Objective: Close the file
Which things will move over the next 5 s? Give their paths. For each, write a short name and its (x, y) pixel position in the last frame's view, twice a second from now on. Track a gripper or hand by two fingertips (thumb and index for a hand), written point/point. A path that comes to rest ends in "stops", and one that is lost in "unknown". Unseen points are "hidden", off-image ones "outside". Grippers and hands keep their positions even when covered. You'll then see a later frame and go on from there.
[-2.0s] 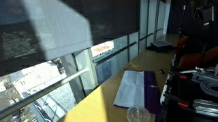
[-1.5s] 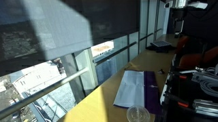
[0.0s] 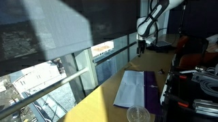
purple file folder with white pages: (138, 89) (138, 89) (138, 89) (138, 89) (138, 89) (138, 90) (137, 90) (137, 91) (136, 87) (134, 77) (138, 68)
human hand: (211, 41)/(207, 48) (210, 47)/(206, 52) (210, 48)/(206, 54) (210, 48)/(206, 54) (210, 48)/(206, 54) (210, 47)/(206, 53) (210, 48)/(206, 53) (210, 43)/(207, 49) (211, 37)/(207, 40) outside outside
gripper: (143, 53)/(139, 57) (143, 61)/(139, 64) (146, 66)/(143, 69) (145, 70)/(144, 72) (145, 71)/(144, 73) (145, 71)/(145, 73) (145, 72)/(145, 73) (146, 73)/(146, 73) (143, 67)/(143, 67) (141, 52)/(141, 52) (144, 42)/(144, 42)

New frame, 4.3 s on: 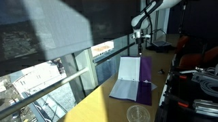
purple file folder with white pages: (134, 81) (136, 68) (142, 69) (138, 66) (134, 68) (136, 70) (138, 70) (136, 71) (134, 73) (134, 75) (135, 77)
gripper: (141, 57)/(141, 57) (143, 43)/(143, 43) (147, 44)/(147, 44) (143, 45)/(143, 45) (139, 48)/(139, 48) (139, 49)/(139, 49) (141, 50)/(141, 51) (139, 52)/(139, 52) (137, 53)/(137, 53) (139, 57)/(139, 57) (139, 55)/(141, 60)

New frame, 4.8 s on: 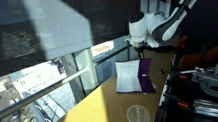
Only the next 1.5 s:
purple file folder with white pages: (135, 76) (135, 79) (135, 82) (135, 84)
gripper: (140, 57)/(141, 59) (141, 54)/(143, 62) (149, 55)/(149, 60) (150, 48)/(149, 53)

